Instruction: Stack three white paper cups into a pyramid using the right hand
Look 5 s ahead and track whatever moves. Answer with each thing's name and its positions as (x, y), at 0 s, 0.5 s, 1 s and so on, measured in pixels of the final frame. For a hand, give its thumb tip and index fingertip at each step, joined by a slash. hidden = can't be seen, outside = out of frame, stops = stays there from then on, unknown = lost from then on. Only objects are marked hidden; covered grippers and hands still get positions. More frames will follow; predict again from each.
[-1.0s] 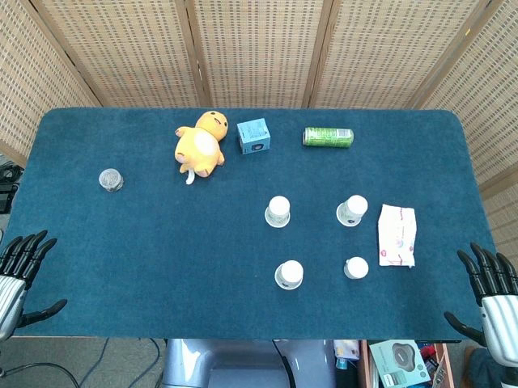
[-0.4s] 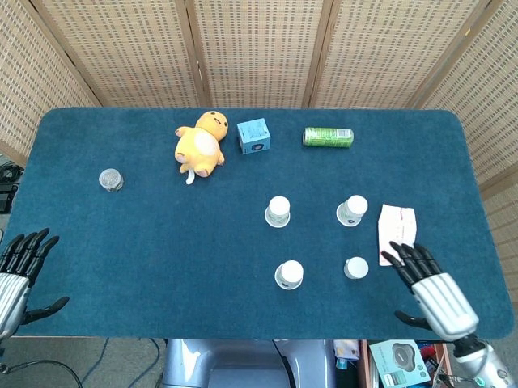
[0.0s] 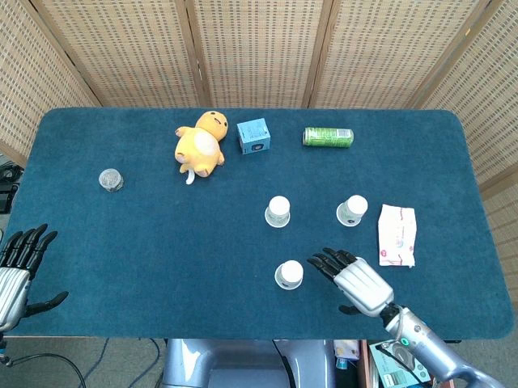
white paper cup: (289, 275) (289, 275) (295, 280) (295, 253) (313, 205) (318, 201) (316, 204) (310, 207) stops
left robot hand: (68, 293)/(57, 232) (66, 292)/(55, 230) (66, 290)/(54, 229) (66, 289)/(55, 227) (64, 281)/(52, 219) (66, 278)/(53, 217) (67, 277)/(56, 217) (68, 277)/(57, 217) (68, 276)/(57, 216) (69, 277)/(59, 217) (71, 277)/(62, 217)
right robot hand: (339, 308)/(308, 259) (314, 299)/(285, 259) (308, 292)/(290, 264) (307, 268)/(293, 239) (323, 219)/(312, 189) (325, 215)/(310, 185) (323, 217)/(307, 188) (316, 218)/(302, 190) (311, 219)/(294, 183) (325, 221)/(307, 172) (352, 222)/(340, 177)

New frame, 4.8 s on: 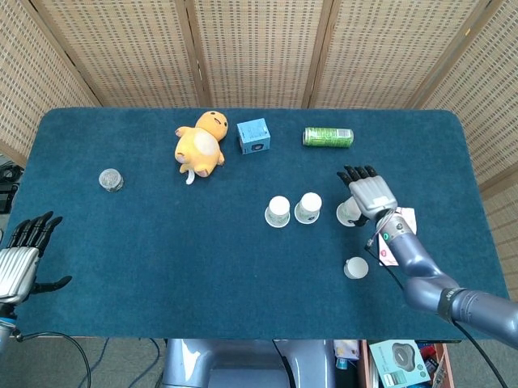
white paper cup: (351, 210) (351, 210) (352, 210) (352, 207) (316, 201) (281, 202) (289, 198) (294, 197) stops
right robot hand: (350, 222)/(338, 173) (353, 222)/(343, 183) (356, 221)/(349, 192) (359, 218)/(352, 191) (323, 214)/(312, 184) (288, 213)/(277, 184) (295, 209)/(285, 180) (300, 209)/(289, 180) (302, 210)/(291, 181) (306, 216)/(287, 172) (351, 239)/(336, 183)

